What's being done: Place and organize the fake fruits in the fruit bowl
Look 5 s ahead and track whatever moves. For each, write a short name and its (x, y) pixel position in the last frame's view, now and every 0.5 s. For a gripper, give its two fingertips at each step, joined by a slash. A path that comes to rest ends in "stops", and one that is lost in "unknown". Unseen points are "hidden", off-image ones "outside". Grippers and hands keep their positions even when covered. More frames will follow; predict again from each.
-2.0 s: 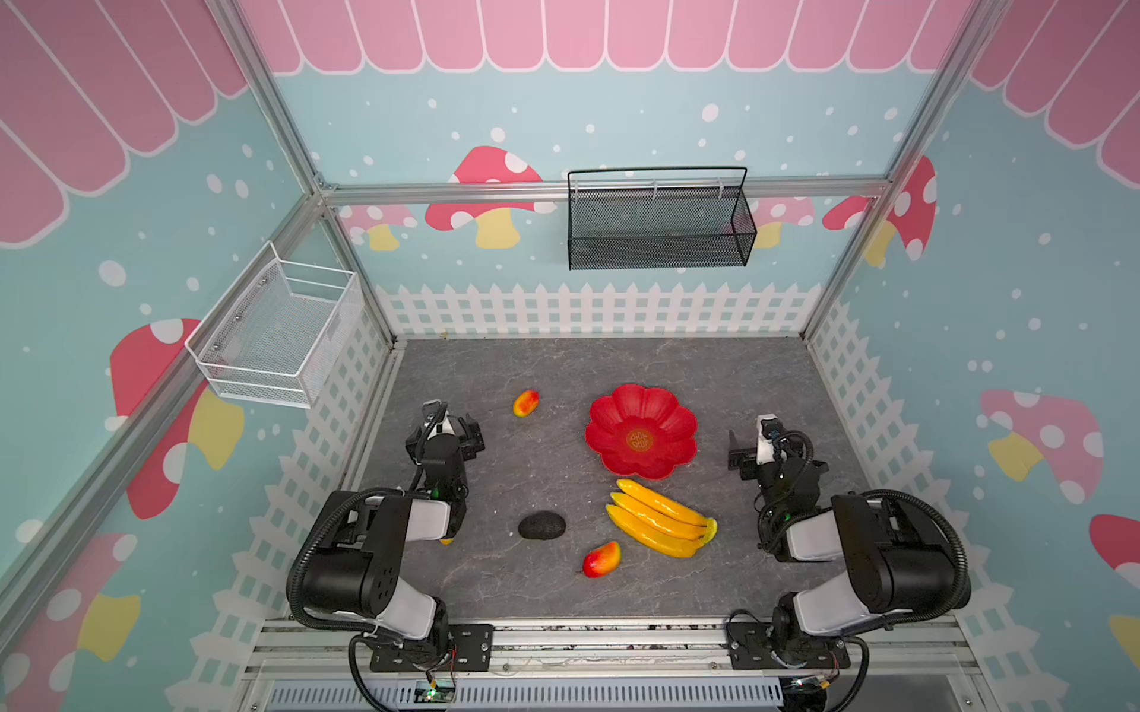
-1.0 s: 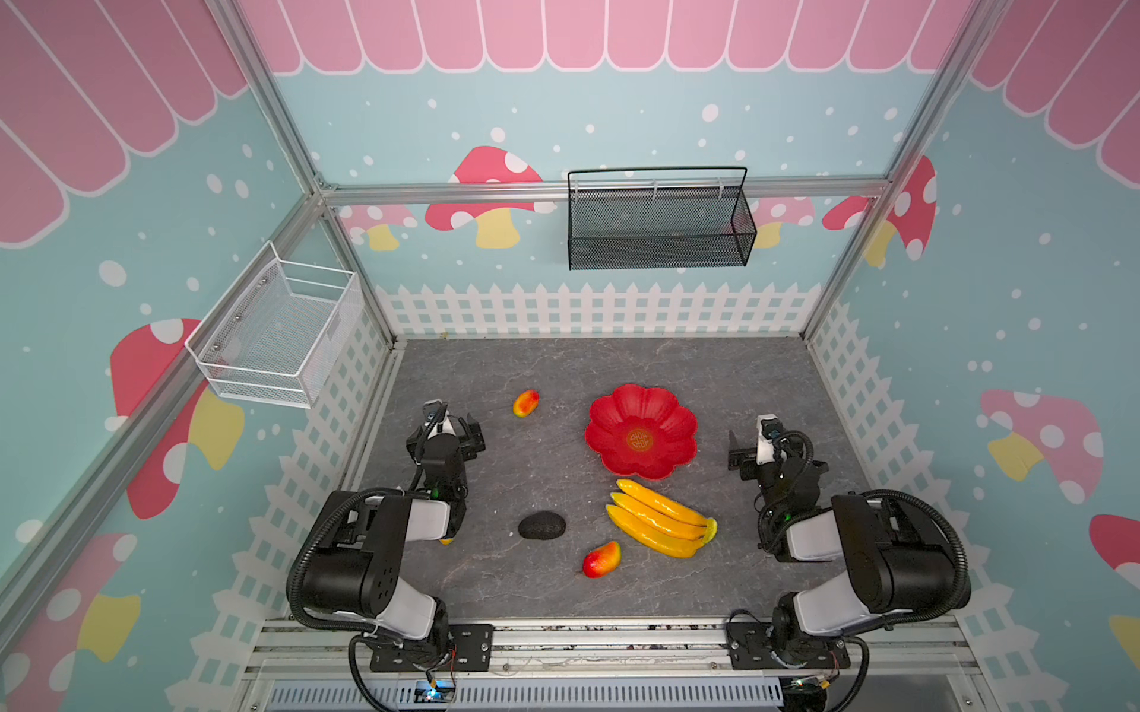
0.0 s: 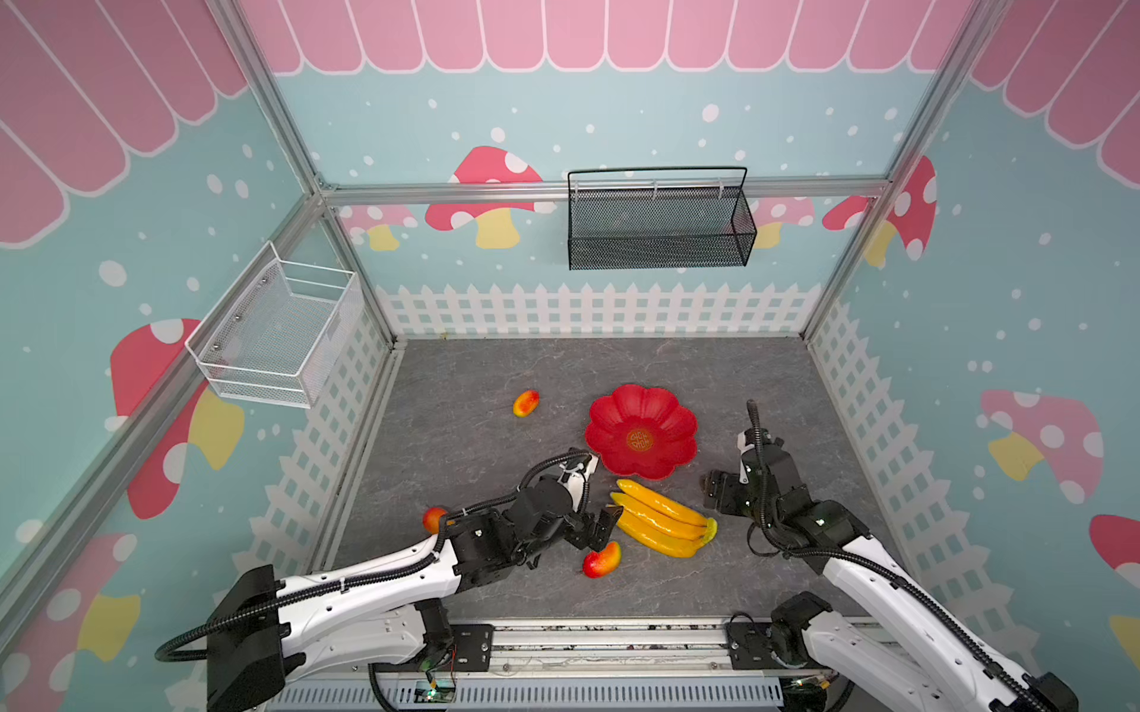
yellow banana bunch: (659, 520) (659, 521) (660, 524) (668, 513) (650, 420) stops
robot's left gripper: (578, 483)/(619, 509) (577, 503)/(617, 530) (570, 499)/(612, 523) (564, 493)/(607, 516) (541, 456)/(588, 471) (547, 461)/(592, 477) (545, 469)/(588, 484) (522, 514)/(562, 523) (520, 524)/(560, 535) (540, 521)/(560, 527) (594, 453)/(611, 458)
robot's right gripper: (701, 478)/(739, 487) (702, 515)/(730, 526) (696, 532)/(707, 536) (710, 522)/(713, 522) (694, 423)/(697, 424) (681, 416)/(684, 416) (675, 421)/(684, 421) (672, 399)/(707, 396) (641, 532)/(668, 517) (642, 538)/(668, 526) (652, 481)/(681, 476)

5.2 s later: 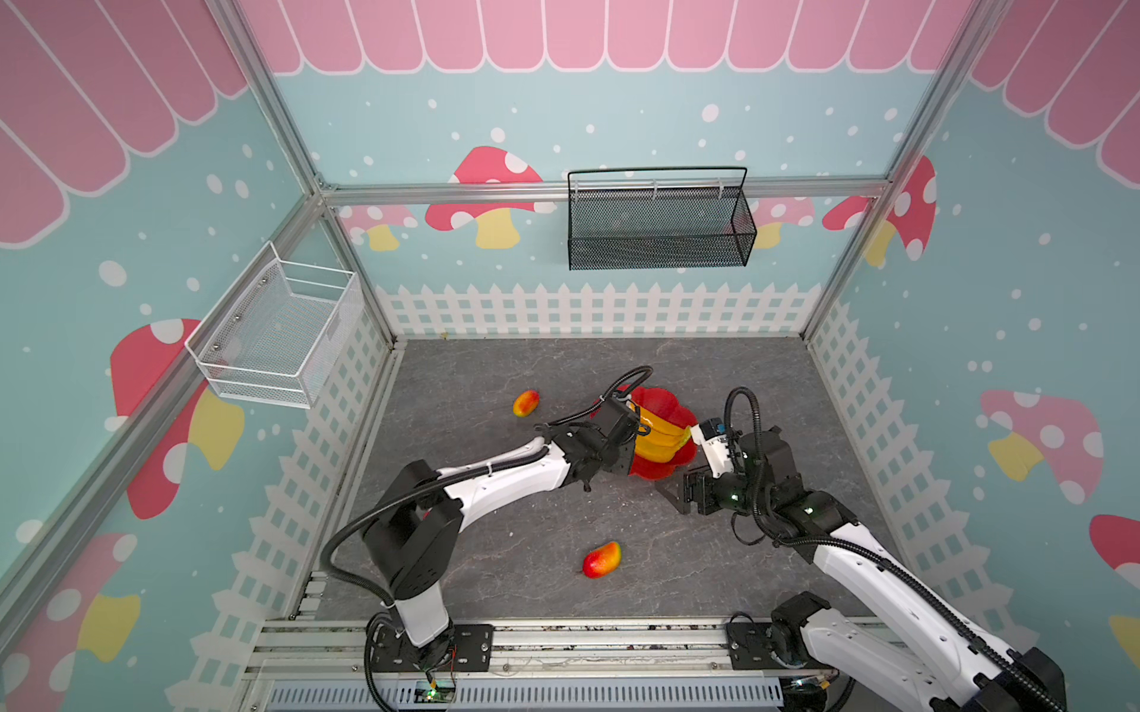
red-yellow mango: (602, 559) (602, 559) (602, 559) (602, 559) (599, 560) (597, 558) hidden hidden hidden (607, 422) (607, 422)
robot's left gripper: (610, 446)/(626, 451) (615, 445)/(633, 451) (611, 444)/(635, 453) (588, 502)/(614, 516) (595, 534)/(620, 552) (601, 544)/(615, 554) (592, 481)/(607, 487) (601, 404)/(616, 408) (599, 401)/(617, 407) (565, 384)/(589, 388) (515, 396)/(537, 396)
robot's right gripper: (656, 483)/(685, 479) (658, 494)/(686, 489) (658, 494)/(686, 488) (657, 514)/(684, 510) (658, 522)/(683, 518) (657, 529)/(682, 525) (654, 523)/(679, 520) (647, 503)/(671, 498) (646, 501)/(672, 496) (644, 504)/(668, 498) (640, 508)/(661, 500)

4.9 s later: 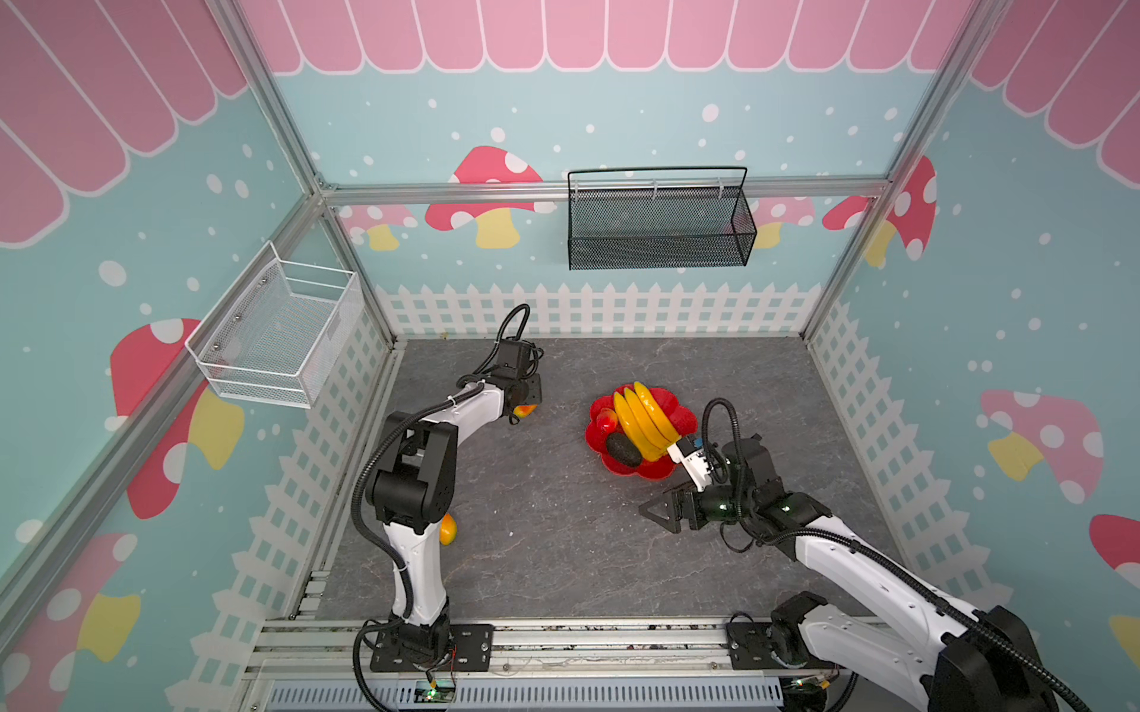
small red-yellow mango: (525, 404) (527, 406) hidden hidden hidden hidden (679, 417) stops
robot's left gripper: (512, 388)/(535, 388) (517, 400)/(536, 399) (549, 400)/(565, 401) (652, 397)/(666, 401) (669, 400)/(684, 403) (661, 401)/(682, 406) (504, 435)/(532, 429) (435, 515)/(462, 499) (425, 526)/(448, 508) (444, 518)/(454, 510) (543, 453)/(555, 450)
robot's right gripper: (641, 509)/(662, 502) (639, 505)/(661, 499) (656, 490)/(680, 488) (676, 478)/(702, 482) (677, 479)/(702, 482) (676, 480)/(701, 483) (625, 508)/(648, 494) (598, 540)/(617, 520) (600, 545)/(619, 524) (624, 520)/(646, 508) (661, 495)/(684, 492)

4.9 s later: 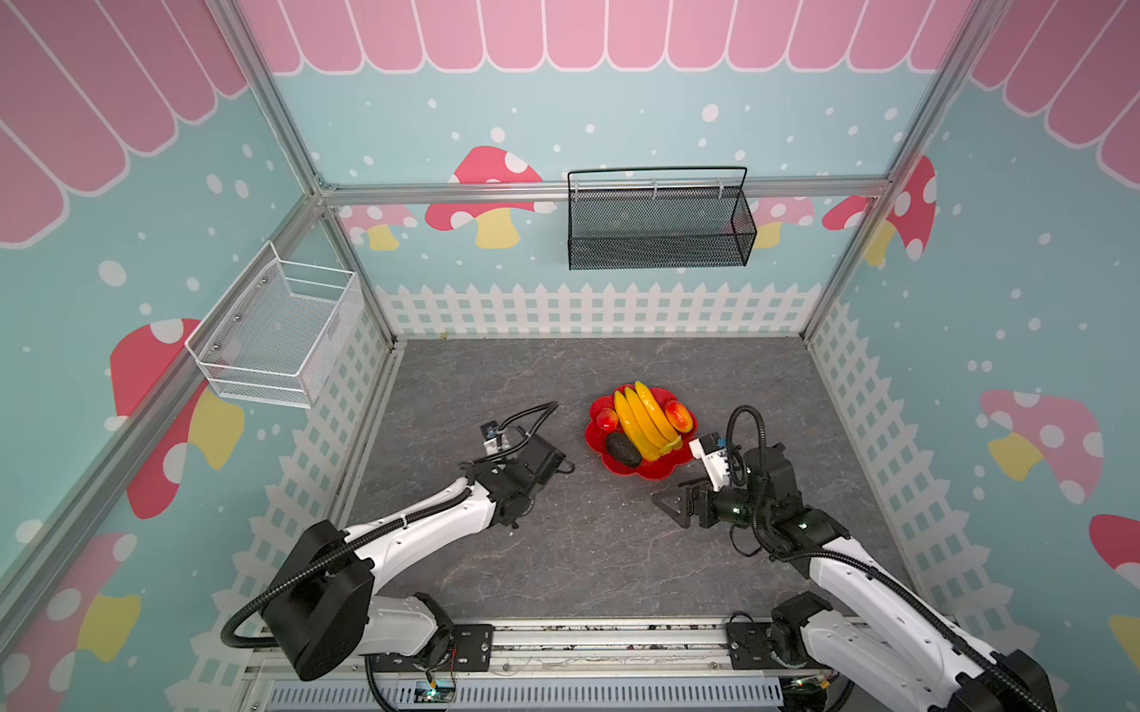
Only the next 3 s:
robot's left gripper: (502, 475)/(514, 471) (619, 440)/(631, 438) (641, 449)/(656, 446) (618, 438)/(660, 433) (424, 439)/(470, 422) (423, 441)/(467, 430) (425, 430)/(469, 420)
robot's right gripper: (653, 498)/(676, 492) (666, 500)/(690, 498) (668, 504)/(693, 502) (674, 483)/(700, 484) (749, 428)/(781, 446) (758, 439)/(800, 449) (736, 425)/(780, 425)

